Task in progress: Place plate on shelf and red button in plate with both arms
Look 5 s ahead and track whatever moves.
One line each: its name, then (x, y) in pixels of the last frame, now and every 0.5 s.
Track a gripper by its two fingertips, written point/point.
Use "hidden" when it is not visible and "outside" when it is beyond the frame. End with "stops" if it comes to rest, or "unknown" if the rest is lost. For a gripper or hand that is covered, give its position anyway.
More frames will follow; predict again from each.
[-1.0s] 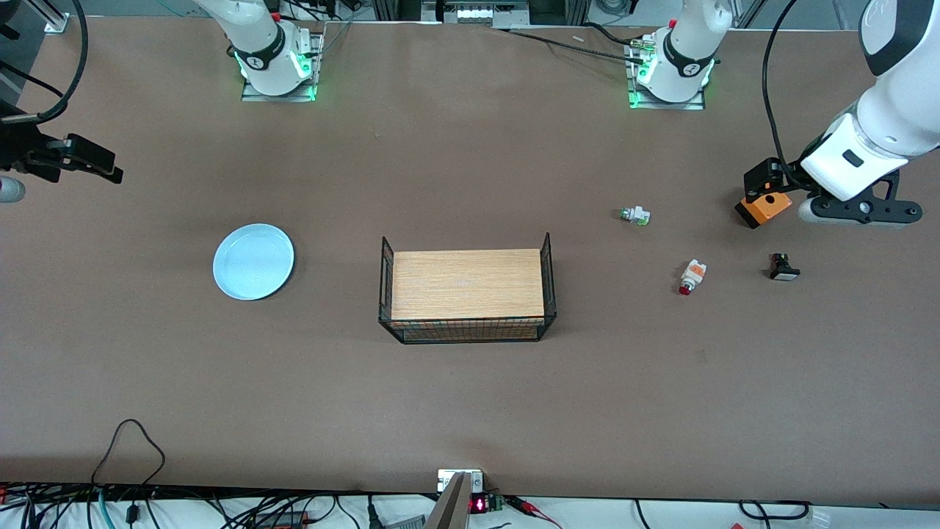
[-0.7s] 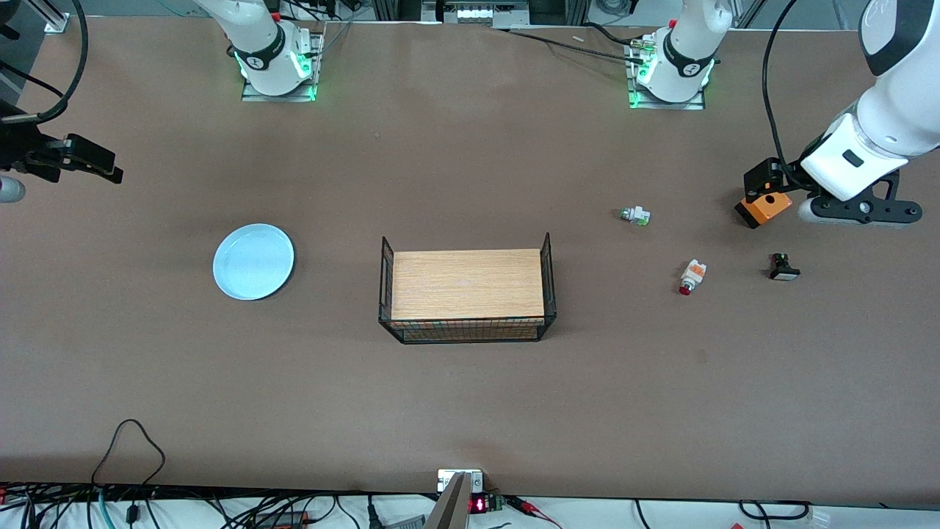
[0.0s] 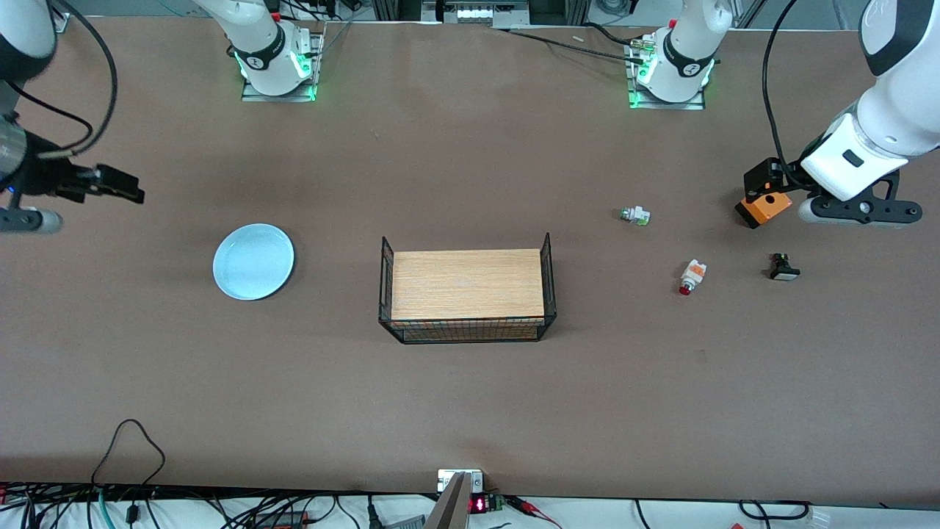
light blue plate: (253, 262) (253, 262) (253, 262) (252, 261) (251, 260) (249, 251) (240, 233) (288, 224) (369, 221) (417, 231) (450, 247)
robot's left gripper: (750, 197)/(806, 201) (750, 197)/(806, 201) (749, 197)/(806, 201) (749, 197)/(806, 201) (749, 197)/(806, 201) (749, 197)/(806, 201) (749, 197)/(806, 201) (749, 197)/(806, 201) (749, 197)/(805, 201) (749, 197)/(805, 201) (726, 182)/(782, 188)
robot's right gripper: (85, 197)/(139, 198) (130, 243)/(178, 245) (160, 256)/(200, 259) (190, 259)/(226, 259) (211, 260)/(223, 259) (211, 250)/(212, 250) (184, 226)/(186, 226) (222, 200)/(223, 201) (327, 181)/(329, 182) (398, 203)/(400, 204) (417, 216)/(419, 217)

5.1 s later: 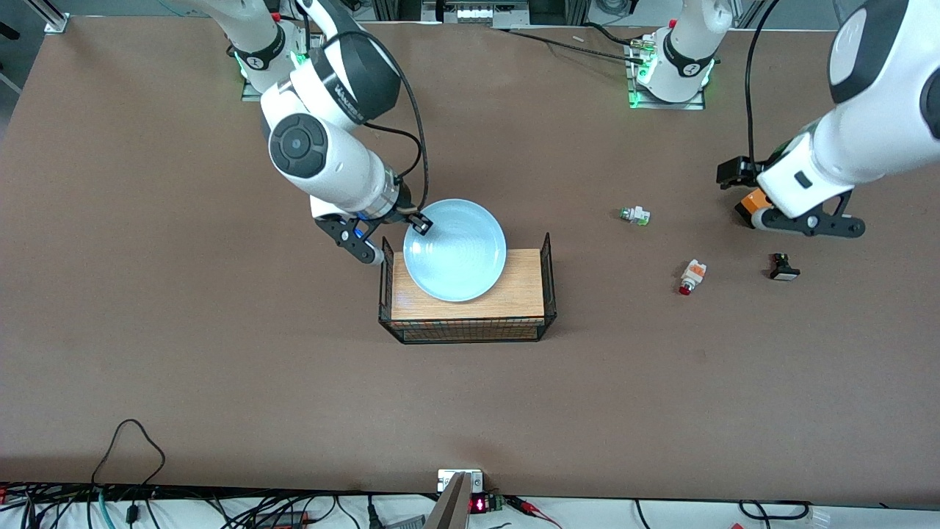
light blue plate: (455, 250) (455, 259) (455, 269) (455, 276) stops
red button with white body: (692, 276) (692, 276) (692, 276) (692, 277) (693, 278) (686, 274) (632, 256) (515, 258) (473, 263) (469, 271) (466, 276)
robot's left gripper: (725, 185)/(780, 191) (718, 243)/(764, 256) (682, 261)/(721, 278) (673, 260)/(708, 277) (679, 271)/(694, 280) (688, 271)/(704, 281) (624, 235)/(643, 246) (484, 230)/(505, 238) (455, 266)/(474, 271) (455, 262)/(500, 270) (590, 240)/(647, 237)
robot's right gripper: (418, 219)/(419, 220) (420, 242)/(421, 244) (400, 232)/(422, 247) (294, 205)/(340, 221) (158, 233)/(210, 236) (67, 227)/(122, 226) (76, 220)/(131, 219) (76, 201)/(130, 201) stops

